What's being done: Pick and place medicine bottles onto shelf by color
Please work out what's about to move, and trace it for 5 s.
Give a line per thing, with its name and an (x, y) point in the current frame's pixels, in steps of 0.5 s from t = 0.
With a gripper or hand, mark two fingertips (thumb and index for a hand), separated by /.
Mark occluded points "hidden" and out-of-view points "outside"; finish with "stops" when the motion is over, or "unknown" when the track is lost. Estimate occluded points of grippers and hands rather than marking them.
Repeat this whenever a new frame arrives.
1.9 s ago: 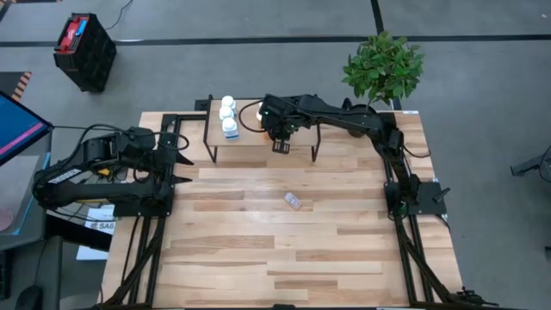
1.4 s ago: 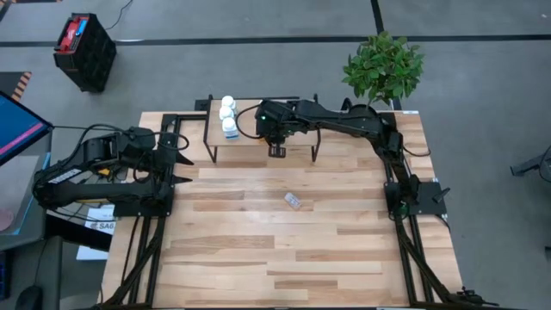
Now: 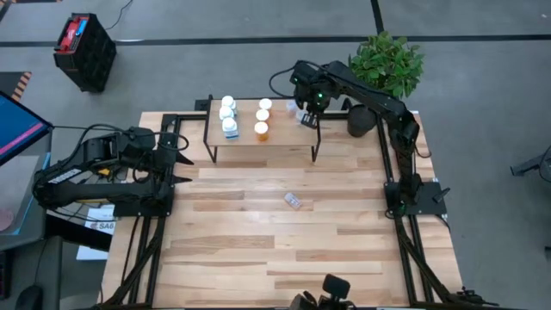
small clear medicine bottle: (300, 116) (300, 116) hidden hidden hidden hidden hidden (288, 119) stops
robot's left gripper: (194, 165)/(192, 180) (194, 165)/(192, 180) (194, 165)/(192, 179) (194, 165)/(192, 180) (194, 165)/(192, 180) (194, 165)/(192, 180) (194, 165)/(192, 180) (193, 162)/(193, 177) (210, 133)/(211, 147) (214, 117)/(215, 125) (221, 121)/(221, 122)
robot's right gripper: (313, 112)/(314, 111) (307, 115)/(307, 115) (302, 121)/(302, 120) (296, 122)/(296, 122) (299, 125)/(299, 125) (297, 124)/(297, 124) (300, 132)/(300, 132) (302, 159)/(302, 159) (308, 162)/(308, 162) (321, 180)/(321, 180) (323, 187)/(323, 187)

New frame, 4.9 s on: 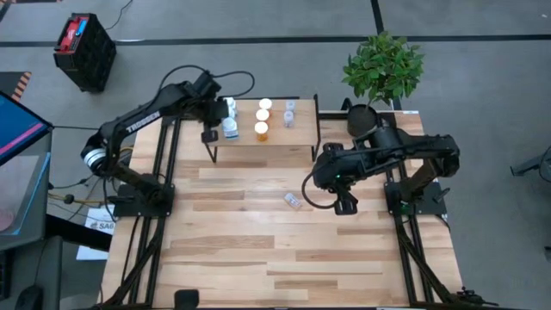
robot's left gripper: (220, 122)/(220, 123) (217, 120)/(217, 121) (215, 141)/(215, 142) (205, 160)/(203, 168) (200, 162)/(199, 171) (205, 166)/(204, 174) stops
robot's right gripper: (323, 187)/(323, 187) (323, 187)/(322, 186) (319, 185)/(319, 185) (305, 188)/(305, 186) (292, 209)/(291, 194) (292, 202)/(293, 188) (285, 202)/(289, 190) (287, 200)/(292, 189) (287, 201)/(292, 190) (288, 199)/(291, 193) (281, 189)/(282, 183)

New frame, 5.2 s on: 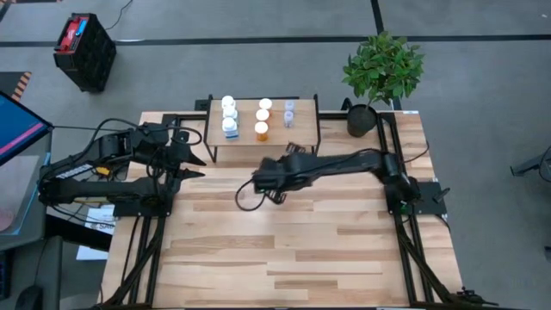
small clear medicine bottle: hidden hidden (307, 138) (304, 131) (290, 130) stops
robot's left gripper: (206, 166)/(205, 175) (206, 166)/(205, 174) (206, 164)/(205, 173) (208, 164)/(207, 173) (212, 163)/(211, 171) (212, 163)/(211, 171) (211, 162)/(211, 171) (211, 163)/(211, 171) (211, 162)/(211, 170) (183, 152)/(183, 161) (194, 157)/(194, 165)
robot's right gripper: (281, 172)/(284, 166) (298, 146)/(304, 140) (301, 133)/(308, 131) (299, 125)/(306, 124) (288, 126)/(294, 124) (288, 124)/(295, 123) (285, 123)/(297, 121) (283, 125)/(296, 122) (281, 123)/(294, 118) (283, 141)/(294, 131) (289, 166)/(297, 152)

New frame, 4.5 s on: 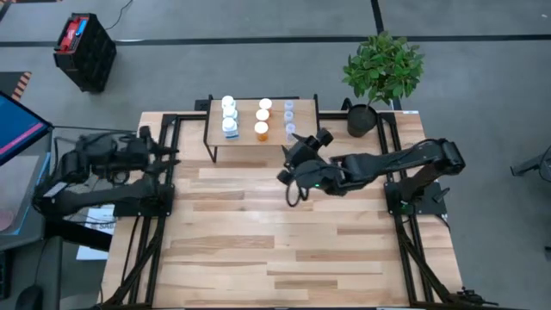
robot's left gripper: (183, 152)/(183, 161) (194, 157)/(194, 165) (211, 162)/(212, 170) (215, 163)/(216, 171) stops
robot's right gripper: (283, 141)/(294, 131) (289, 166)/(297, 152) (292, 181)/(297, 167) (278, 198)/(279, 184) (273, 195)/(273, 180) (302, 195)/(302, 182) (322, 182)/(325, 170) (332, 192)/(333, 179) (343, 199)/(340, 185) stops

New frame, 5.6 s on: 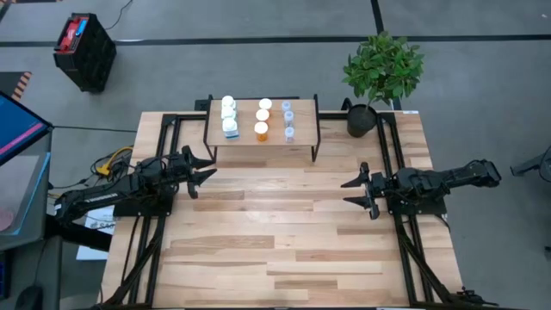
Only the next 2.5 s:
human hand: outside outside (1, 308)/(5, 302) (7, 307)/(18, 292) (11, 307)/(24, 293) (11, 307)/(24, 293)

